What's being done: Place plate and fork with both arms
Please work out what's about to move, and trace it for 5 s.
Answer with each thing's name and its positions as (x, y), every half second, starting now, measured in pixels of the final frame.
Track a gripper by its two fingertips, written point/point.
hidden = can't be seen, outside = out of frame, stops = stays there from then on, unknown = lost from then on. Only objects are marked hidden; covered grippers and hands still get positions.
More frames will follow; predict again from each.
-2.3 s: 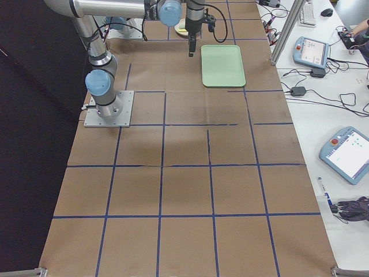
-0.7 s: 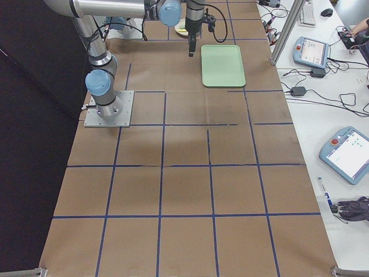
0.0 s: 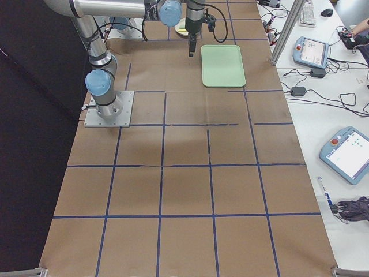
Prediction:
robot's left gripper: outside outside (187, 2)/(185, 7) (190, 6)/(189, 11) (192, 10)/(191, 14) (194, 14)/(193, 17) (194, 16)/(193, 19) (193, 17)/(193, 20) stops

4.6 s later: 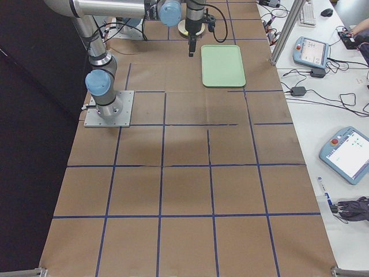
cream round plate: (191, 28) (194, 27) (201, 30) (210, 39) (220, 52) (222, 56) (223, 59) stops
yellow plastic fork: (192, 30) (195, 30) (201, 33) (211, 42) (221, 55) (223, 59) (224, 62) stops
pale green spoon: (192, 27) (195, 26) (202, 29) (211, 38) (220, 51) (222, 56) (223, 58) stops
robot's left gripper: (192, 20)/(192, 20) (194, 18)/(194, 19) (201, 21)/(201, 21) (212, 29)/(212, 29) (222, 43)/(222, 43) (223, 48)/(223, 48) (225, 50)/(225, 50) (225, 49)/(225, 50) (221, 27)/(218, 31) outside/(198, 2) outside

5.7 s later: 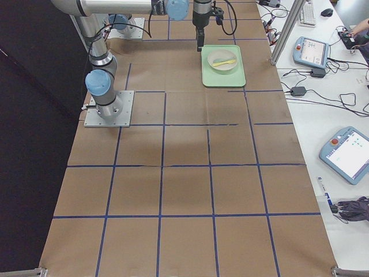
robot's right gripper: (198, 40)/(199, 51) (209, 36)/(211, 47) (219, 33)/(221, 43) (222, 38)/(224, 48) (224, 47)/(226, 56) (223, 54)/(224, 62) (221, 58)/(222, 65) (221, 61)/(222, 65) stops

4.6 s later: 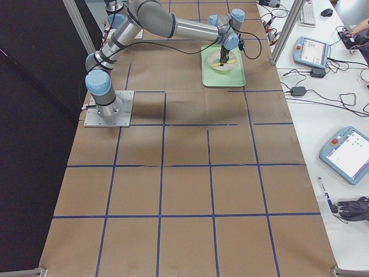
yellow plastic fork: (224, 63) (224, 63) (224, 63) (224, 63) (225, 62) (226, 61) (226, 60) (225, 65) (224, 71) (224, 76) (226, 80)
robot's right gripper: (221, 62)/(221, 66) (220, 62)/(221, 65) (219, 61)/(220, 65) (219, 62)/(220, 66) (220, 63)/(220, 65) (221, 61)/(221, 63) (221, 55)/(222, 57) (218, 54)/(218, 56) (217, 67)/(217, 69) (220, 77)/(220, 79) (221, 78)/(221, 80)

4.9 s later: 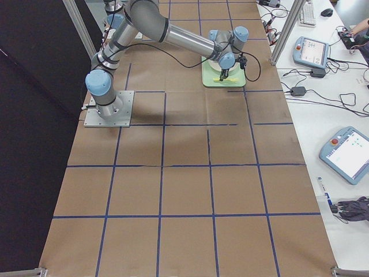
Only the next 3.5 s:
robot's right gripper: (221, 78)/(220, 80) (223, 71)/(222, 79) (216, 58)/(217, 69) (201, 49)/(201, 60) (192, 44)/(192, 56) stops

